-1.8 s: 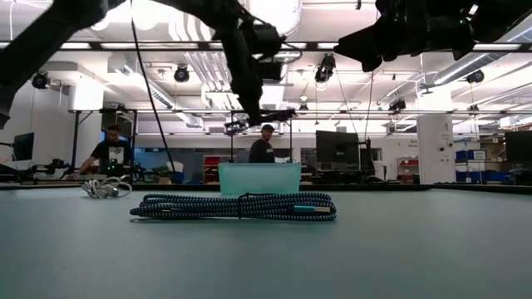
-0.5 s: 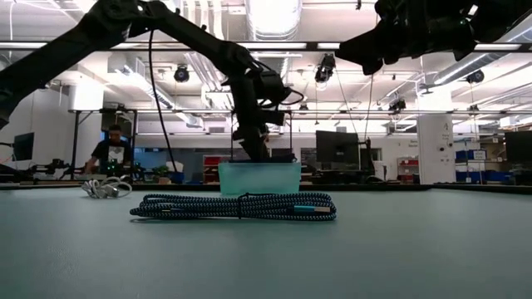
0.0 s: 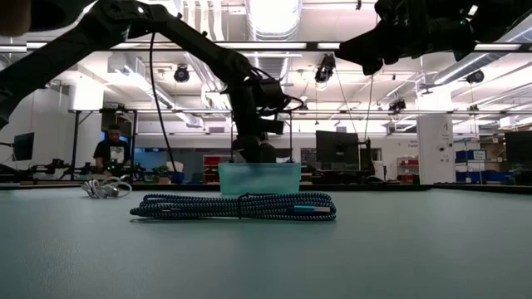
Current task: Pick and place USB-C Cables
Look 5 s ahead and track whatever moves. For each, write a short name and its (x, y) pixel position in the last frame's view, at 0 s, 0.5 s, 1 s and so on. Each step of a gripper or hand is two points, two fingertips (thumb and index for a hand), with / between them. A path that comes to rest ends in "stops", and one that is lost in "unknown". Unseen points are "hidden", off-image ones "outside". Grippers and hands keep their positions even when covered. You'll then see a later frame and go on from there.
hand on the left: (13, 32)/(25, 0) (33, 49)/(52, 0) (60, 48)/(78, 0) (85, 32)/(102, 0) (98, 8)/(116, 0) outside outside outside outside outside outside
robot's left gripper: (258, 173)/(258, 174) (259, 175)/(258, 175) (259, 174)/(258, 175) (261, 173)/(260, 175) (266, 156)/(264, 159) (272, 105)/(271, 106) (238, 90)/(236, 88) (187, 120)/(183, 119) (127, 159)/(120, 161) (108, 172)/(100, 176) (108, 176)/(99, 180)

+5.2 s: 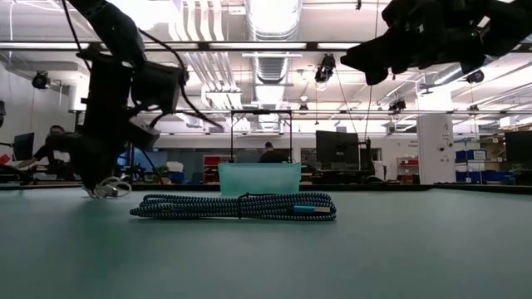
white bundled cable: (106, 188) (106, 188) (98, 189) (118, 172) (177, 128) (226, 93) (251, 76) (266, 77) (278, 78) stops
robot's left gripper: (102, 185)/(93, 189) (98, 192)/(90, 196) (98, 193)/(98, 193) (123, 165)/(123, 165) (184, 111)/(184, 111) (221, 74)/(221, 74) (244, 53)/(244, 53) (257, 55)/(257, 55) (269, 58)/(269, 58) (269, 59)/(269, 59) (261, 58)/(263, 55)
robot's right gripper: (346, 53)/(341, 58) (347, 52)/(342, 57) (347, 52)/(342, 57) (347, 51)/(341, 57) (341, 47)/(336, 53) (312, 52)/(309, 56) (278, 65)/(278, 69) (268, 70)/(268, 73) (268, 70)/(268, 73) (268, 72)/(268, 72) (269, 75)/(269, 75)

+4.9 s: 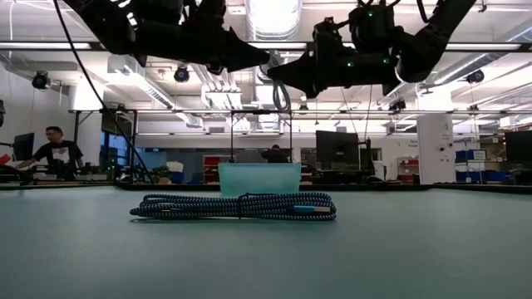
white bundled cable: (278, 81) (278, 91) (279, 86) (277, 80) (275, 102) (273, 121) (268, 139) (266, 150) (265, 161) (264, 171) (262, 178)
robot's left gripper: (266, 59)/(268, 57) (240, 61)/(240, 59) (213, 48)/(216, 47) (206, 44)/(208, 44) (206, 45)/(208, 46) stops
robot's right gripper: (268, 73)/(268, 74) (268, 84)/(268, 84) (269, 83)/(269, 83) (268, 79)/(268, 79) (267, 102)/(268, 103) (265, 124)/(266, 125) (260, 142)/(261, 142) (257, 150)/(257, 150) (256, 163)/(257, 163) (258, 172)/(258, 172) (260, 176)/(260, 176)

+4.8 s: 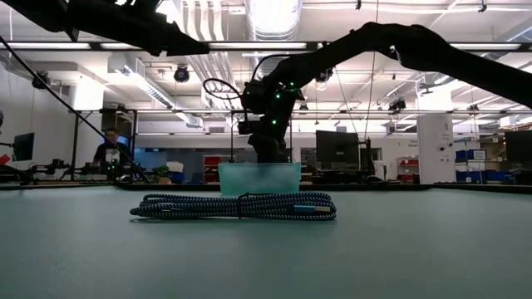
robot's left gripper: (206, 49)/(208, 49) (206, 49)/(208, 49) (206, 49)/(208, 49) (205, 50)/(208, 51) (205, 52)/(208, 50) (209, 44)/(209, 36) (221, 63)/(214, 49) (244, 120)/(236, 111) (240, 185)/(233, 185) (231, 197)/(220, 198) (227, 215)/(220, 217)
robot's right gripper: (260, 175)/(260, 175) (259, 176)/(260, 176) (259, 175)/(261, 174) (262, 154)/(264, 154) (258, 135)/(259, 136) (261, 99)/(261, 101) (291, 77)/(290, 79) (303, 62)/(301, 65) (307, 56)/(304, 59) stops

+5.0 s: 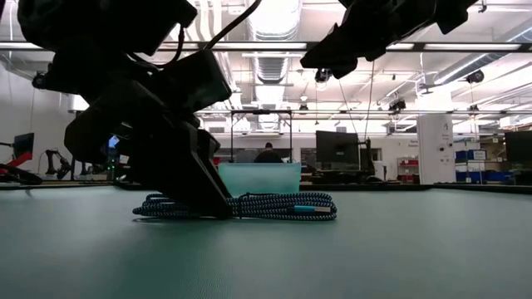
blue and black braided cable: (237, 207) (233, 201) (254, 76) (246, 10) (242, 4) (243, 7) (245, 10) stops
robot's left gripper: (227, 215)/(220, 217) (220, 212)/(219, 212) (244, 82)/(243, 82) outside outside outside (251, 4)/(252, 3) stops
robot's right gripper: (307, 57)/(304, 60) (307, 57)/(305, 60) (308, 45)/(305, 47) (313, 3)/(311, 7) outside/(313, 2) outside outside/(270, 1) outside/(270, 4) outside outside outside

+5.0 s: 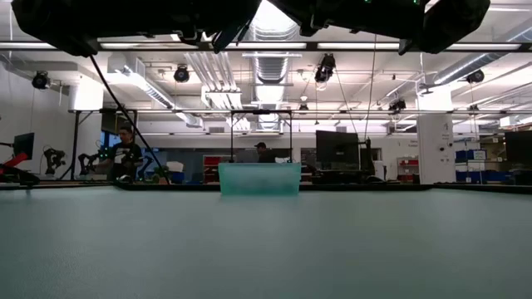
blue and black braided cable: (245, 11) (256, 18) (276, 30) (296, 50) (293, 70) (288, 92) (283, 103) (279, 108) (269, 125) (260, 151) (259, 180)
robot's left gripper: (253, 7)/(253, 6) (253, 13)/(254, 9) (246, 42)/(251, 40) (236, 32)/(242, 31) (213, 33)/(220, 35) (198, 41)/(206, 45) (197, 46)/(205, 51) stops
robot's right gripper: outside outside (277, 14)/(277, 14) (293, 45)/(293, 45) (288, 69)/(288, 69) (283, 90)/(283, 90) (280, 109)/(280, 109) (276, 111)/(276, 111) (261, 114)/(261, 114) (256, 143)/(256, 143) (255, 148)/(257, 146)

